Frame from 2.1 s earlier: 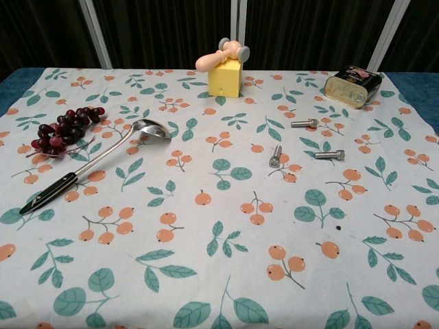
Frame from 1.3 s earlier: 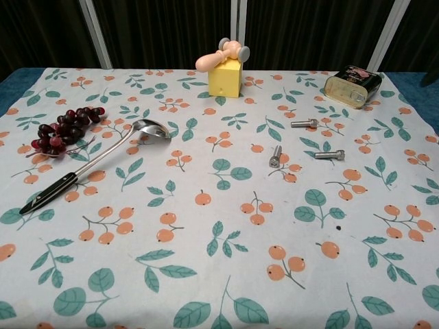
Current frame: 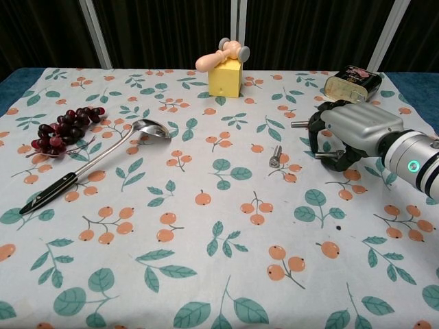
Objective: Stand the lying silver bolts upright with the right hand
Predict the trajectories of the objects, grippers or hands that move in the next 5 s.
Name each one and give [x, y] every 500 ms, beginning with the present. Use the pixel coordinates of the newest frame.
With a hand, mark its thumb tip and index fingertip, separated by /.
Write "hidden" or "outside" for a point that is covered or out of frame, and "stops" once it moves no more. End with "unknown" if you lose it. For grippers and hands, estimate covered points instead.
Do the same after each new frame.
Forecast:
silver bolt: [330, 156] [331, 151] [353, 156] [355, 160] stops
right robot hand: [322, 160]/[315, 152] [325, 157]/[318, 154] [360, 152]/[353, 145] [364, 154]/[357, 148] [362, 152]/[354, 148] [364, 156]/[354, 150] [358, 145]/[340, 132] [318, 140]/[298, 126] [292, 147]/[276, 138] [286, 152]/[273, 146] [286, 150]/[278, 147]

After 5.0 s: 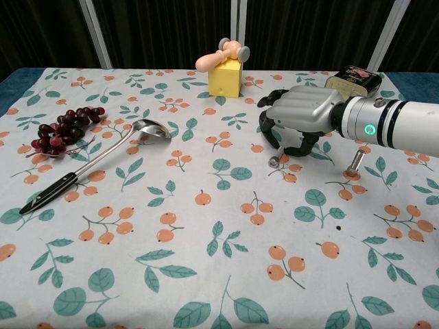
silver bolt: [276, 157] [278, 151] [285, 144] stops
right robot hand: [285, 151]/[278, 147] [289, 142]/[281, 138] [295, 134]/[286, 129] [289, 135]/[280, 133] [286, 137]/[277, 134] [287, 135]/[278, 133] [288, 137]/[278, 133] [293, 136]/[274, 125] [306, 109]/[293, 96] [301, 125]/[288, 113] [299, 129]/[292, 120]

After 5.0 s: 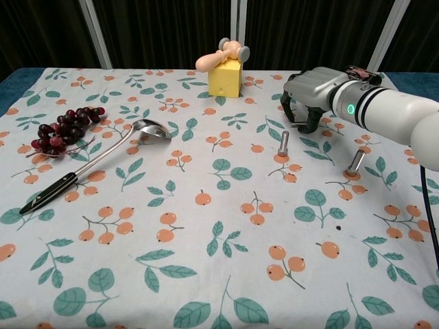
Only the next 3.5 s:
silver bolt: [305, 124] [304, 122] [309, 118] [311, 117] [307, 119] stops
right robot hand: [299, 129]/[292, 121] [298, 127]/[292, 121] [310, 118]/[304, 113] [315, 113]/[309, 108] [312, 113]/[305, 109] [309, 112]/[301, 108] [317, 114]/[301, 90] outside

